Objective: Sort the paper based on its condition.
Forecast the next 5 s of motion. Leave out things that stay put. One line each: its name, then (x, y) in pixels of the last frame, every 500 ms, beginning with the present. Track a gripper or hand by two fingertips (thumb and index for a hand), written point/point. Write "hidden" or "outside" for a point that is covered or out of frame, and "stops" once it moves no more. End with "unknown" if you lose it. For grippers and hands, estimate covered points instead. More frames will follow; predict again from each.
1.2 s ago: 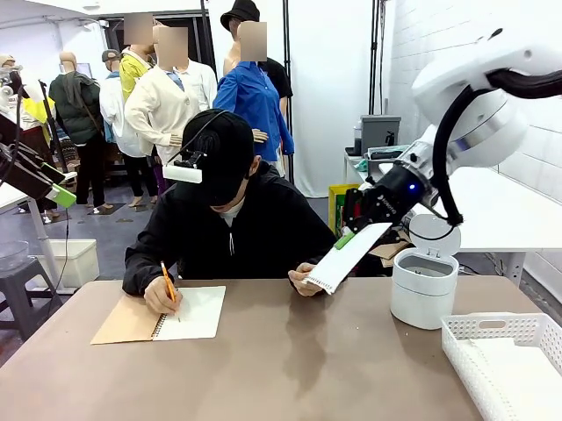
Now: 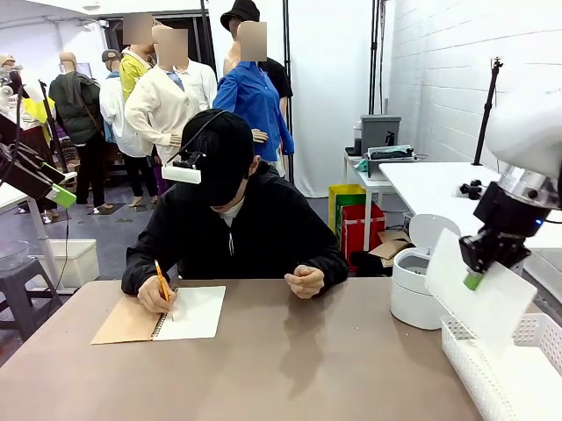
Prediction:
white sheet of notebook paper: (479, 292) (514, 328) (518, 353) (517, 355) (518, 365) (520, 378) (521, 385) stops
orange pencil: (164, 289) (172, 284) (173, 284) (170, 284) (173, 283) (171, 282) (173, 278) stops
hand on the left: (172, 300)/(169, 309) (181, 295)/(178, 302) (181, 294)/(179, 301) (177, 295)/(174, 301) (182, 293)/(179, 300) (179, 291)/(175, 298) (181, 285)/(179, 292) (187, 283)/(186, 290) (185, 288)/(180, 295) stops
hand on the right: (285, 276)/(292, 281) (270, 282)/(274, 289) (217, 300)/(212, 311) stops
robot's right gripper: (472, 289)/(472, 289) (504, 329)/(503, 329) (507, 349)/(506, 349) (506, 349)/(506, 349) (526, 350)/(505, 348) (556, 313)/(510, 316) (527, 275)/(484, 279) (430, 231)/(399, 236) (366, 197)/(341, 202) (325, 178)/(302, 183) (312, 175)/(291, 181)

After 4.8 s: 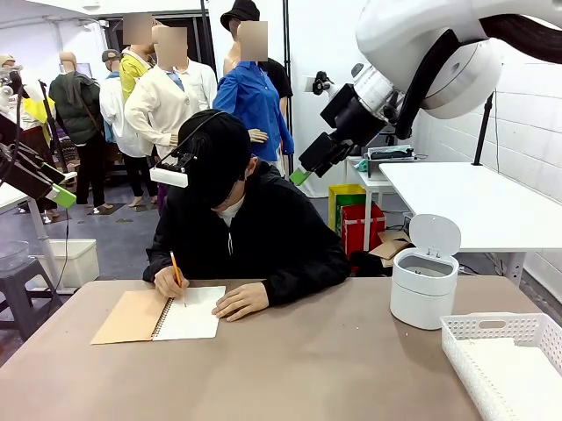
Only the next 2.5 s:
robot's right gripper: (315, 176)/(294, 182) (304, 175)/(284, 182) (290, 181)/(270, 189) (286, 182)/(266, 191) stops

